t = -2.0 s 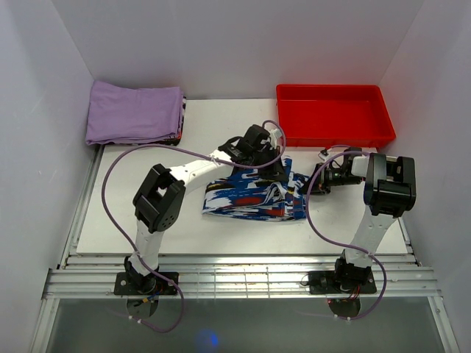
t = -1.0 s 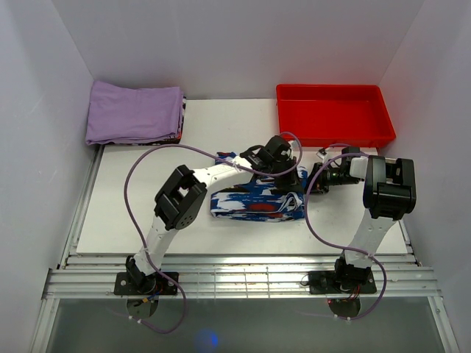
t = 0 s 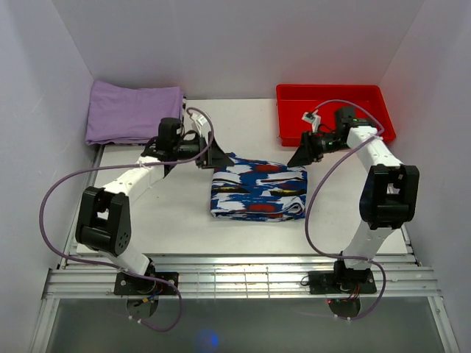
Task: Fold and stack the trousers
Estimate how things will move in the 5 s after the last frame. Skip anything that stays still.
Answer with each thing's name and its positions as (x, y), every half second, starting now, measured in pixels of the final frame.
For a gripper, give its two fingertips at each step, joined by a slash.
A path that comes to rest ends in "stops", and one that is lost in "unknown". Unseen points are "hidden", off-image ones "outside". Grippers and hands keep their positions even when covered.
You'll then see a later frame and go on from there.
robot's left gripper: (228, 166)/(235, 164) (223, 203)/(228, 199) (204, 189)/(210, 189) (202, 206)/(210, 204) (208, 211)/(215, 208) (219, 213)/(219, 213) (217, 210)/(217, 210) (219, 222)/(219, 222) (210, 212)/(217, 211) (202, 204)/(209, 199) (183, 198)/(191, 187)
robot's right gripper: (288, 165)/(293, 164) (288, 213)/(290, 213) (285, 167)/(288, 164) (228, 152)/(233, 144) (221, 156)/(223, 154) (223, 155)/(223, 155) (231, 149)/(231, 149) (243, 124)/(243, 124) (241, 133)/(244, 129) (241, 178)/(245, 169) (215, 223)/(215, 207)

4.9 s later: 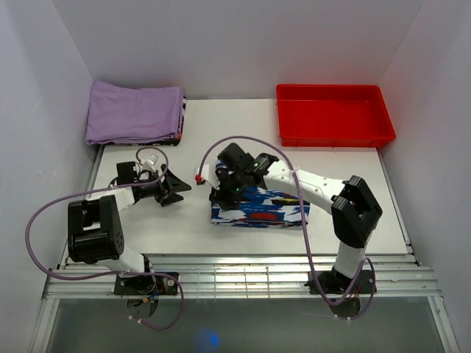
blue, white and red patterned trousers: (260, 195) (260, 195) (261, 193) (261, 193) (261, 194) (261, 196) (259, 186) (236, 146) (214, 110) (202, 91) (184, 83)
robot's left gripper: (184, 197)/(191, 187) (180, 195)/(189, 184) (198, 202)/(206, 189) (210, 194)/(216, 178) (221, 195)/(225, 177) (230, 193)/(232, 180) (233, 171)/(234, 171) (215, 134)/(217, 134) (203, 99)/(205, 100) (198, 86)/(200, 87) (179, 72)/(181, 73)
robot's right gripper: (223, 208)/(224, 194) (214, 222)/(215, 214) (213, 196)/(213, 195) (215, 188)/(215, 187) (213, 187)/(213, 186) (213, 189)/(213, 188) (225, 178)/(232, 158) (266, 162)/(281, 142) stops

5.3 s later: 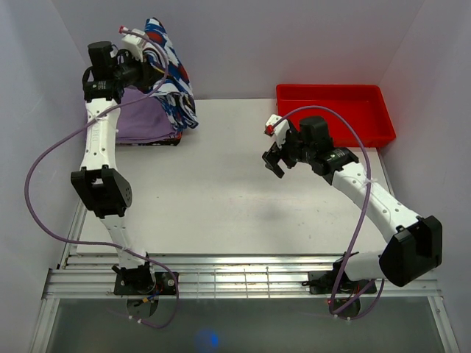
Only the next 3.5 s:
blue, white and red patterned trousers: (171, 79) (147, 97) (136, 108) (131, 108) (129, 108) stops
robot's left gripper: (158, 74)/(160, 74) (119, 89)/(121, 89) (104, 108)/(118, 108) (71, 98)/(95, 98) (90, 89)/(99, 90) (91, 132)/(94, 132) (105, 131)/(127, 133) (156, 171)/(174, 174)
robot's right gripper: (266, 165)/(280, 144) (264, 165)/(278, 144) (263, 165)/(277, 145) (264, 166)/(277, 145) (264, 171)/(276, 151) (265, 173)/(277, 153) (292, 165)/(308, 150) (310, 186)/(329, 179)

